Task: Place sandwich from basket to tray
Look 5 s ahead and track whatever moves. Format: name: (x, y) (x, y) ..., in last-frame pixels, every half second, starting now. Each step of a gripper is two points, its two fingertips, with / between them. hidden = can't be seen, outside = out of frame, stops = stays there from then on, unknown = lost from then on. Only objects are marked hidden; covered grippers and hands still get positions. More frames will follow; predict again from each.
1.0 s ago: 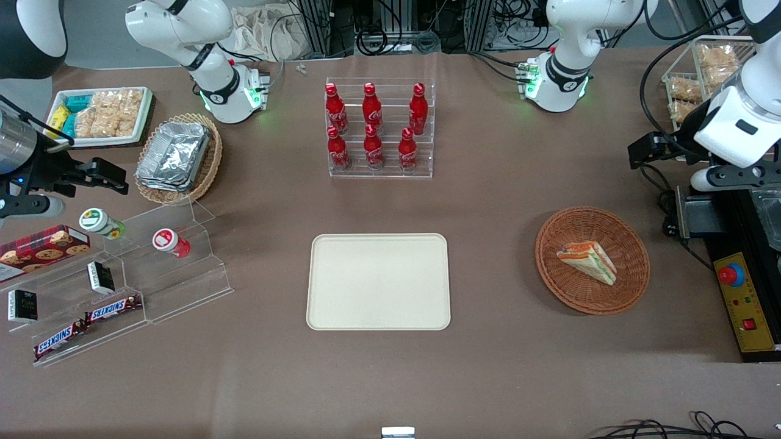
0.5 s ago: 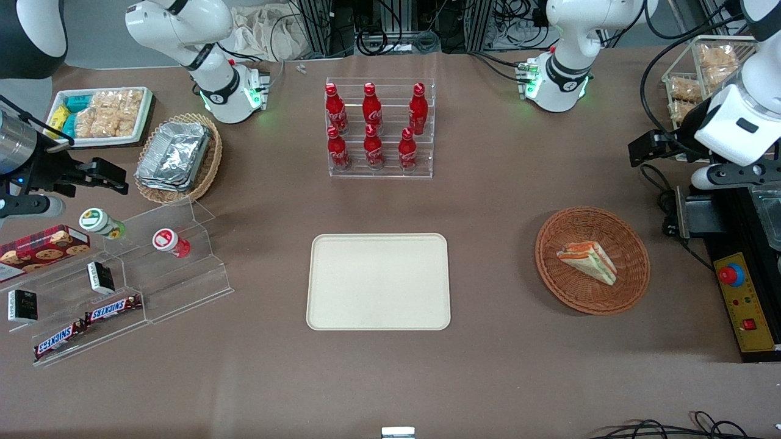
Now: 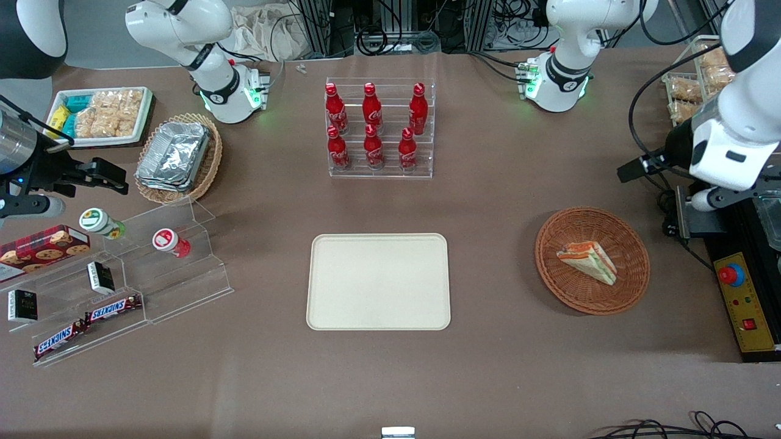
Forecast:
triangular sandwich: (589, 261) (589, 261) (589, 261) (589, 261) (590, 260) (590, 256) (582, 249) (537, 238) (501, 251) (465, 264) (433, 276)
gripper: (625, 186)/(667, 169) (608, 216)/(638, 191) (603, 240)/(623, 214) (591, 265)/(605, 238) (585, 271)/(598, 245) (588, 268)/(594, 256) (584, 251)/(588, 245) (530, 232)/(536, 229) (476, 237)/(483, 236) (434, 255)/(440, 256) (430, 269)/(436, 270)

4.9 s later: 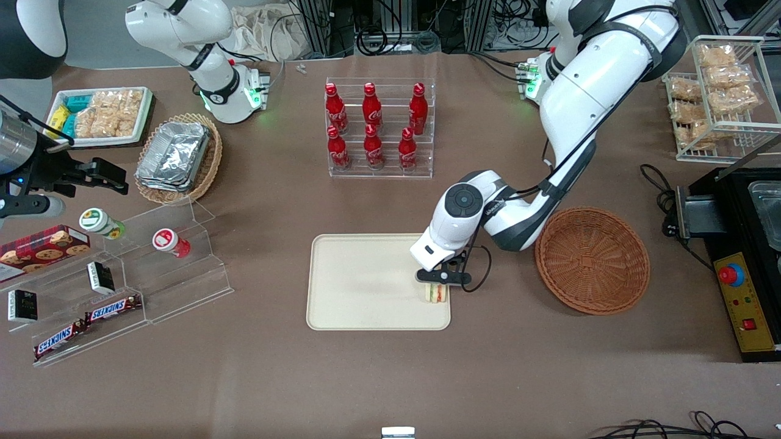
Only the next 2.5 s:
gripper: (430, 269)/(436, 269) (420, 269)/(445, 270) (429, 283)/(464, 281) (469, 281)/(507, 275) (529, 262)/(571, 256) (607, 221)/(654, 215)

